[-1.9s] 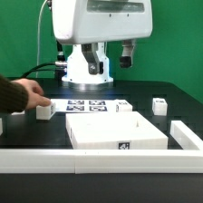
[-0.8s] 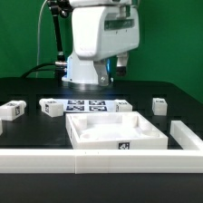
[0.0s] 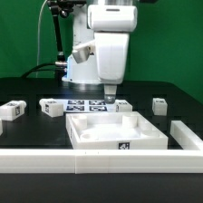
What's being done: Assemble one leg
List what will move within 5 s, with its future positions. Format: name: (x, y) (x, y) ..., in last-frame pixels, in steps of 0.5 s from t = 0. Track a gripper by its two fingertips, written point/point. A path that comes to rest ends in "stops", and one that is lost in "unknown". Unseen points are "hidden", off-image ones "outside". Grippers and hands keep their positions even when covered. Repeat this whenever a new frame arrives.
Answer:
white square tabletop: (114, 132) (114, 132) (114, 132) (114, 132) (113, 131) (108, 131) (108, 131) (122, 132) (142, 136) (143, 136) (143, 136)
gripper: (109, 101)/(109, 92) (114, 106)/(109, 96) (110, 113)/(106, 103) (103, 120)/(100, 110) (103, 120)/(100, 111) (101, 116)/(101, 115) (101, 116)/(101, 115) (116, 117)/(116, 116) (132, 122)/(131, 121) (133, 125)/(129, 118) (133, 127)/(128, 117)

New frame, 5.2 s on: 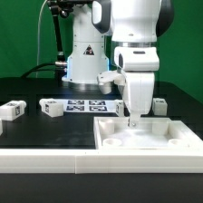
gripper: (133, 127)/(128, 117) (136, 99)/(135, 93) (126, 101)/(135, 95) (130, 103)/(151, 98) (130, 103)/(156, 100) (149, 101)/(176, 100) (146, 101)/(173, 100) (147, 98)/(174, 97) (149, 99)/(175, 99) (148, 104)/(173, 105) (147, 108)/(172, 108)

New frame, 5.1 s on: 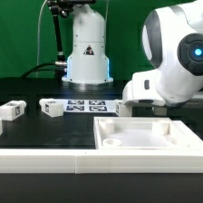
white table leg with markers: (160, 106) (159, 106) (157, 93) (156, 83) (156, 81) (156, 80) (153, 84) (157, 85) (166, 92) (169, 97) (177, 98)
gripper: (149, 108)/(170, 108) (154, 108)/(165, 108) (152, 97)/(163, 96) (151, 85)/(163, 85) (150, 85)/(162, 84) (151, 77)/(163, 76) (147, 79)/(161, 78) (150, 77)/(165, 76) (158, 83)/(173, 82) (161, 88)/(177, 86) (168, 90)/(185, 88)

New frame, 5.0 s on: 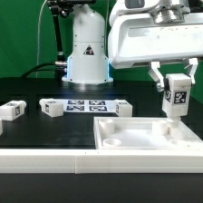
white table leg with markers: (177, 98) (180, 110) (182, 117) (183, 120) (182, 122) (181, 123) (181, 124) (181, 124) (181, 124) (180, 124) (179, 124)
gripper: (168, 90)/(185, 88) (172, 102)/(188, 100) (174, 108)/(190, 106) (172, 116)/(188, 114) (169, 116)/(191, 113) (162, 117)/(198, 113) (162, 110)/(198, 106) (166, 116)/(201, 110) (166, 115)/(201, 108) (174, 115)/(191, 111) (171, 116)/(189, 113)

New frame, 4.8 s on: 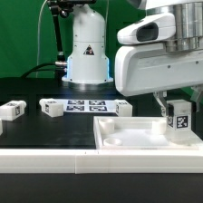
gripper: (172, 115)/(189, 112) (170, 116)/(189, 116) (174, 115)/(188, 117) (167, 114)/(196, 118) (162, 114)/outside (164, 115)/(201, 115) (167, 116)/(199, 115) (174, 116)/(191, 115) (173, 116)/(191, 117) (180, 116)/(193, 118) (181, 116)/(192, 118)

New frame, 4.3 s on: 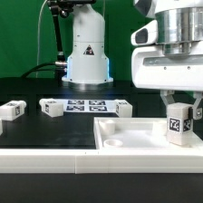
gripper: (177, 116)/(192, 117) (181, 116)/(192, 118) (171, 114)/(201, 118) (165, 115)/outside (163, 115)/(201, 116) (159, 116)/(196, 115) (169, 116)/(186, 115) (170, 117)/(188, 117) (173, 116)/(189, 118) (175, 115)/(186, 119) (168, 114)/(193, 120)

